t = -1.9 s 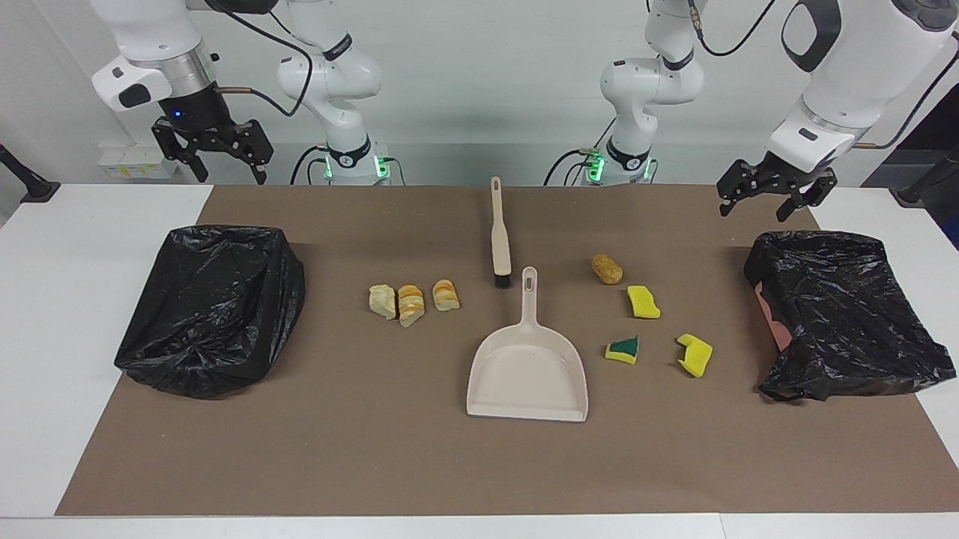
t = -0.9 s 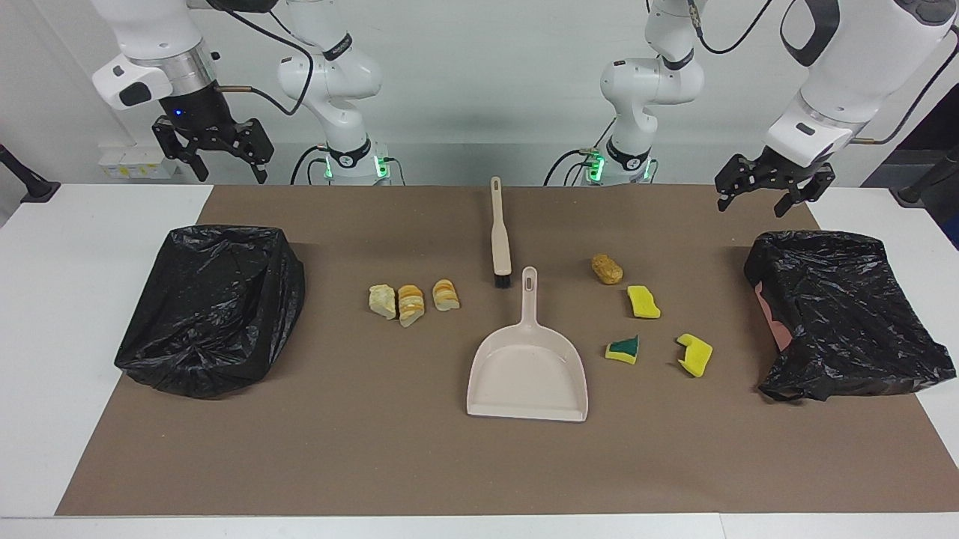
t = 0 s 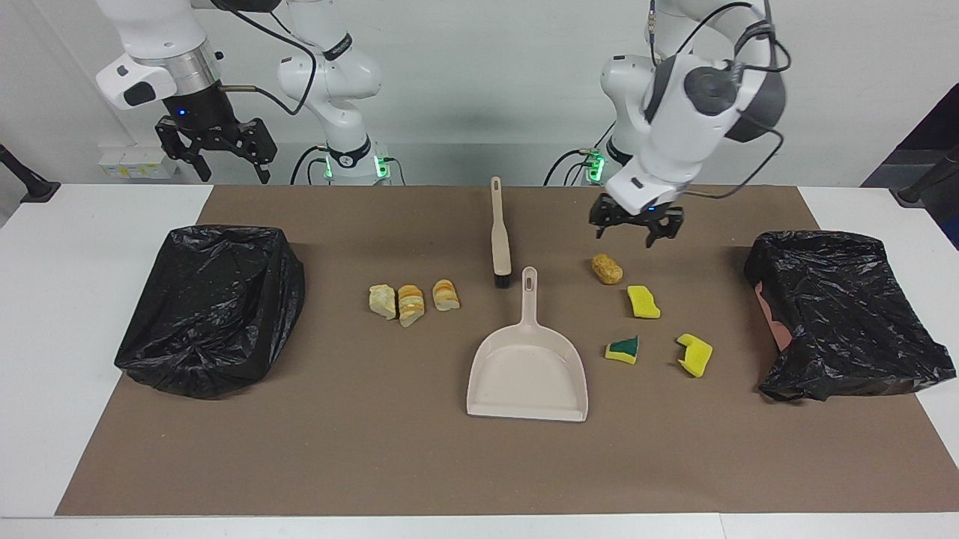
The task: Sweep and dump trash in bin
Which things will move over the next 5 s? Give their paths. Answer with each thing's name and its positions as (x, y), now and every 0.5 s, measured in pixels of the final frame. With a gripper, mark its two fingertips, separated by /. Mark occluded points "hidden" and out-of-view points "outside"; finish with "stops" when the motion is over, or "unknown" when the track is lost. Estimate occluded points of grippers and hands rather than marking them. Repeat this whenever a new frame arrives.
beige hand brush: (499, 235) (499, 235) (499, 235) (499, 235) (499, 235) (499, 235) (499, 235) (505, 241) (542, 234) (591, 248) (630, 257)
robot's left gripper: (602, 236)/(647, 244) (523, 225)/(563, 229) (485, 215)/(522, 216) (486, 213)/(519, 213) (487, 213)/(516, 213) (482, 207)/(510, 208) (485, 210)/(509, 211) (496, 216)/(506, 216) (531, 205)/(541, 204) (580, 218)/(591, 217) (617, 222)/(628, 221)
robot's right gripper: (209, 178)/(264, 180) (209, 178)/(264, 180) (209, 178)/(264, 180) (212, 179)/(267, 180) (214, 179)/(268, 181) (215, 180)/(269, 181) (214, 179)/(268, 181) (215, 179)/(268, 181) (220, 182)/(274, 183) (246, 185)/(299, 185) (255, 184)/(307, 184)

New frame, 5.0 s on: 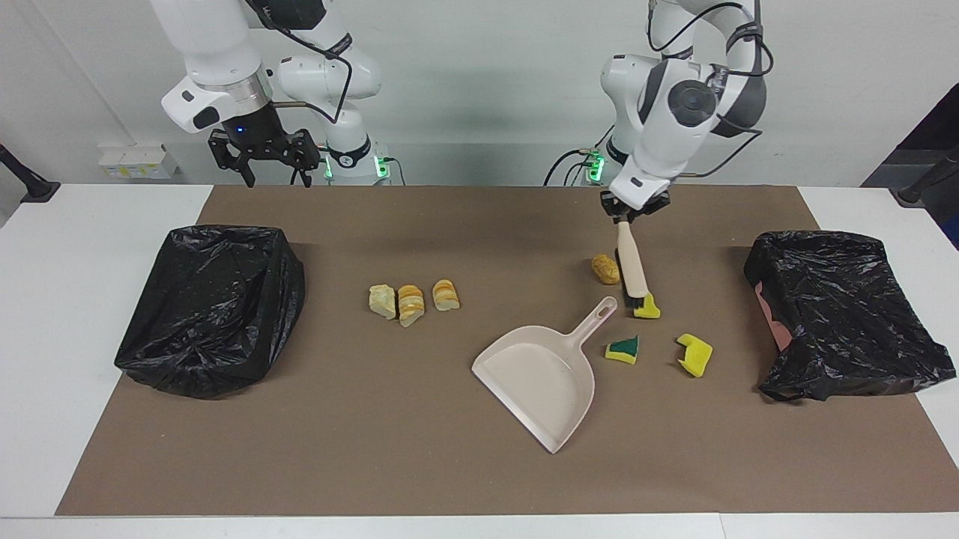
beige hand brush: (629, 256) (639, 277) (554, 257) (555, 256) (651, 286) (733, 321) (729, 336) (688, 320) (659, 305) (658, 303) (669, 299)
beige dustpan: (541, 376) (541, 376) (547, 371) (550, 370) (550, 370) (550, 370) (550, 370) (550, 370) (550, 370) (547, 369) (535, 352)
yellow sponge piece: (694, 355) (694, 355) (694, 355) (694, 355) (694, 355) (694, 355) (692, 355) (666, 346) (633, 329) stops
robot's left gripper: (616, 221)/(627, 221) (626, 247)/(637, 247) (551, 225)/(561, 227) (550, 225)/(561, 226) (635, 253)/(646, 252) (714, 288)/(725, 287) (715, 306)/(726, 306) (679, 286)/(689, 288) (654, 271)/(664, 273) (654, 271)/(665, 273) (667, 267)/(678, 269)
robot's right gripper: (254, 184)/(307, 184) (259, 185)/(311, 184) (259, 184)/(310, 184) (259, 184)/(311, 183) (296, 194)/(348, 186) (414, 248)/(459, 235) (494, 284)/(534, 272) (495, 307)/(533, 294) (503, 310)/(531, 299) (509, 309)/(521, 304) (467, 311)/(477, 301)

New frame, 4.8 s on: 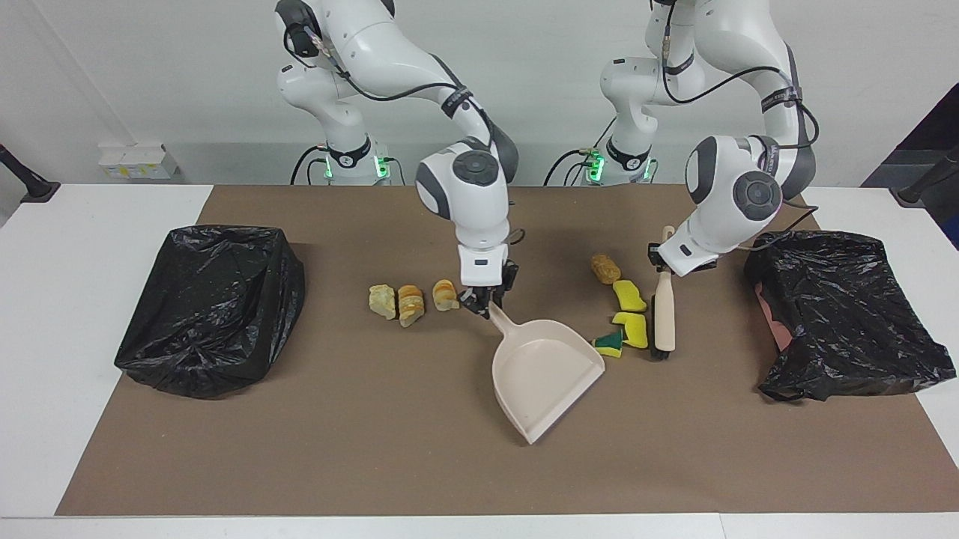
beige hand brush: (664, 301) (679, 294) (663, 296) (604, 287) (584, 276) (598, 263) (629, 244) (593, 247) (559, 253) (590, 250) (641, 252)
beige dustpan: (541, 368) (523, 320) (524, 301) (526, 298) (526, 298) (526, 298) (526, 298) (526, 298) (526, 298) (524, 300) (496, 309)
brown potato: (604, 268) (604, 268) (604, 268) (596, 266) (593, 265) (592, 265) (591, 265) (568, 272) (536, 295) (532, 303) (504, 310)
yellow sponge piece: (629, 295) (629, 295) (627, 295) (573, 281) (544, 277) (536, 279) (536, 279) (530, 280) (515, 291) (511, 296) (483, 299)
yellow sponge piece: (631, 328) (631, 328) (631, 328) (573, 326) (543, 326) (538, 328) (538, 328) (538, 328) (539, 329) (537, 333) (500, 343)
green and yellow sponge piece: (608, 344) (608, 344) (608, 344) (565, 323) (546, 313) (545, 311) (545, 311) (545, 311) (549, 311) (549, 315) (518, 325)
robot's left gripper: (661, 269)/(672, 271) (676, 261)/(687, 261) (655, 268)/(665, 268) (603, 261)/(614, 263) (560, 247)/(569, 250) (592, 225)/(602, 225) (612, 213)/(621, 211) (572, 220)/(581, 219) (531, 226)/(540, 225) (572, 219)/(581, 218) (631, 217)/(640, 217)
robot's right gripper: (486, 316)/(496, 308) (459, 292)/(464, 280) (467, 290)/(468, 278) (467, 290)/(468, 278) (467, 289)/(468, 278) (467, 290)/(468, 278) (467, 290)/(468, 278) (467, 290)/(468, 278) (467, 291)/(468, 279) (466, 291)/(468, 279) (428, 289)/(433, 277)

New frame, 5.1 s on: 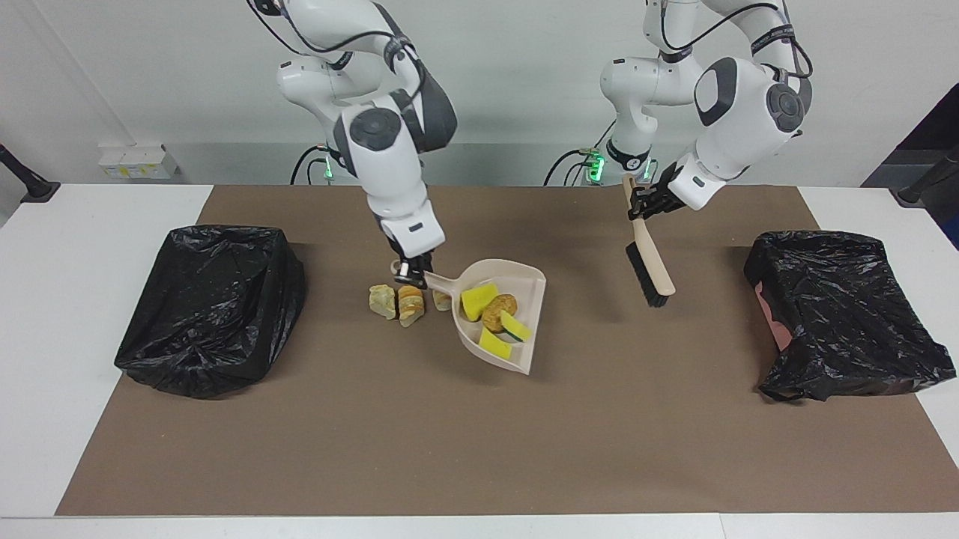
beige hand brush: (647, 253) (600, 244) (559, 244) (537, 243) stops
beige dustpan: (491, 310) (390, 297) (265, 276) (186, 261) (156, 254) (141, 252) (143, 250) (149, 227) (208, 218) (305, 238) (416, 279)
brown potato: (499, 311) (396, 297) (274, 276) (208, 261) (216, 253) (236, 250) (240, 250) (240, 250) hidden (240, 250) (240, 250)
yellow sponge piece: (478, 299) (377, 283) (256, 262) (182, 248) (172, 247) (177, 249) (192, 251) (213, 264) stops
yellow sponge piece: (494, 344) (382, 331) (248, 311) (176, 295) (174, 289) (178, 290) (193, 293) (201, 302) (192, 304) stops
green and yellow sponge piece: (512, 326) (406, 315) (273, 295) (198, 279) (203, 276) (221, 283) stops
robot's left gripper: (631, 217)/(641, 217) (581, 211)/(590, 211) (531, 218)/(540, 218) (526, 218)/(538, 218) (540, 233)/(575, 230) (619, 256)/(657, 254) (691, 248)/(735, 250) (719, 216)/(769, 218) (725, 215)/(775, 217) stops
robot's right gripper: (420, 286)/(425, 274) (309, 262)/(318, 250) (181, 245)/(192, 233) (82, 218)/(93, 207) (68, 231)/(73, 218) (60, 234)/(61, 219) (66, 222)/(69, 207) (75, 194)/(79, 180) (120, 144)/(130, 134) (258, 168)/(272, 162) (384, 207)/(399, 205)

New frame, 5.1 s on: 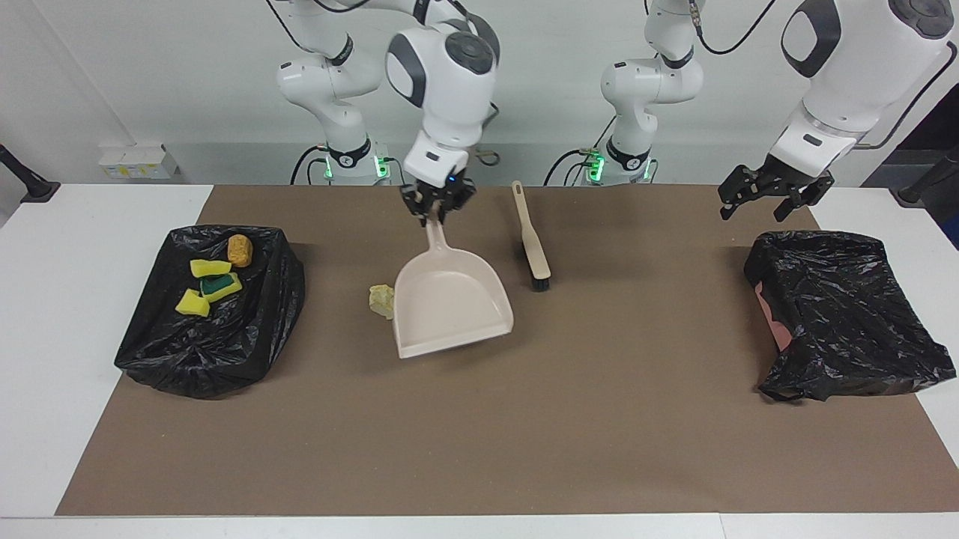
beige hand brush: (530, 240) (530, 240) (530, 240) (530, 240) (530, 240) (530, 240) (530, 240) (530, 240) (530, 240) (529, 241) (481, 251)
beige dustpan: (450, 293) (519, 346) (541, 375) (546, 377) (547, 377) (547, 377) (547, 377) (547, 377) (549, 376) (561, 372) (567, 364)
robot's left gripper: (727, 215)/(777, 216) (727, 216)/(777, 216) (727, 216)/(777, 216) (726, 217)/(777, 218) (689, 243)/(740, 245) (632, 277)/(680, 277) (571, 292)/(616, 292) (531, 308)/(573, 309) (526, 316)/(552, 315) (542, 313)/(555, 313) (574, 300)/(588, 303)
robot's right gripper: (418, 222)/(432, 220) (500, 275)/(515, 275) (524, 307)/(539, 306) (527, 311)/(543, 309) (518, 284)/(562, 279) (503, 215)/(544, 209) (501, 203)/(536, 194) (507, 212)/(539, 203) (518, 214)/(529, 210) (517, 215)/(526, 212) (472, 212)/(483, 210)

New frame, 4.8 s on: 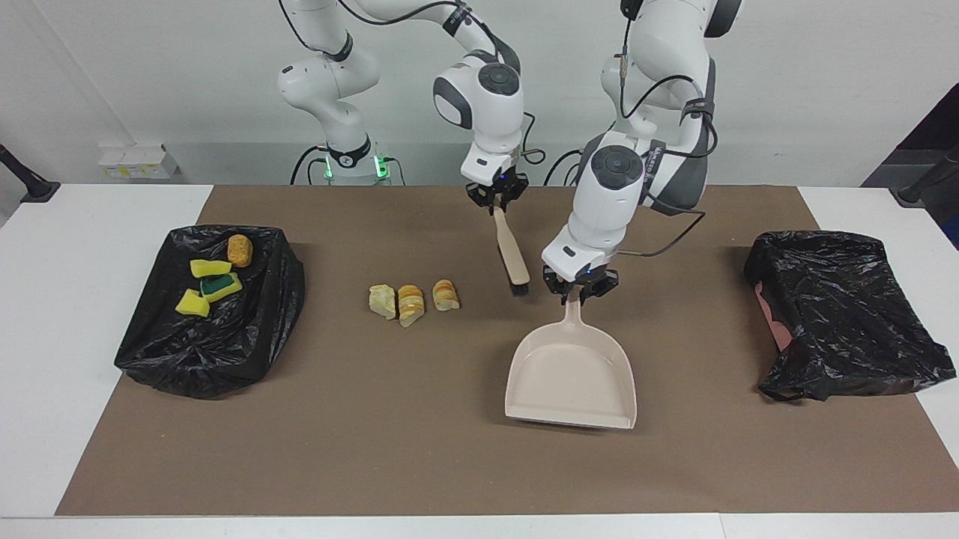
beige hand brush: (508, 246) (429, 262) (364, 282) (351, 283) (411, 270) (470, 259) (472, 240) (473, 218) (484, 215) (490, 223) (490, 224)
beige dustpan: (571, 368) (560, 354) (560, 317) (547, 304) (531, 294) (527, 292) (538, 295) (567, 296) (629, 287) (707, 272) (779, 251)
pale bread chunk: (382, 301) (382, 301) (382, 301) (382, 301) (435, 289) (491, 277) (501, 278) (528, 277) (586, 266) (663, 249) (729, 230)
long striped bread piece: (411, 304) (411, 304) (411, 304) (411, 304) (458, 295) (508, 290) (523, 292) (552, 293) (612, 284) (690, 267) (758, 248)
short striped bread piece: (445, 295) (445, 295) (445, 295) (445, 295) (485, 288) (533, 285) (550, 288) (579, 289) (639, 279) (716, 266) (786, 245)
robot's left gripper: (565, 302)/(579, 303) (588, 293)/(601, 299) (613, 280)/(621, 290) (603, 275)/(608, 286) (585, 268)/(590, 279) (579, 268)/(584, 278) (588, 270)/(593, 281) (625, 272)/(632, 284) (684, 260)/(693, 272) (765, 248)/(774, 260) (840, 224)/(850, 235)
robot's right gripper: (492, 213)/(502, 211) (419, 222)/(431, 221) (358, 240)/(370, 240) (338, 242)/(349, 241) (394, 237)/(405, 235) (457, 227)/(467, 224) (468, 205)/(478, 203) (463, 180)/(474, 180) (480, 183)/(489, 183) (482, 193)/(491, 193) (474, 196)/(506, 194)

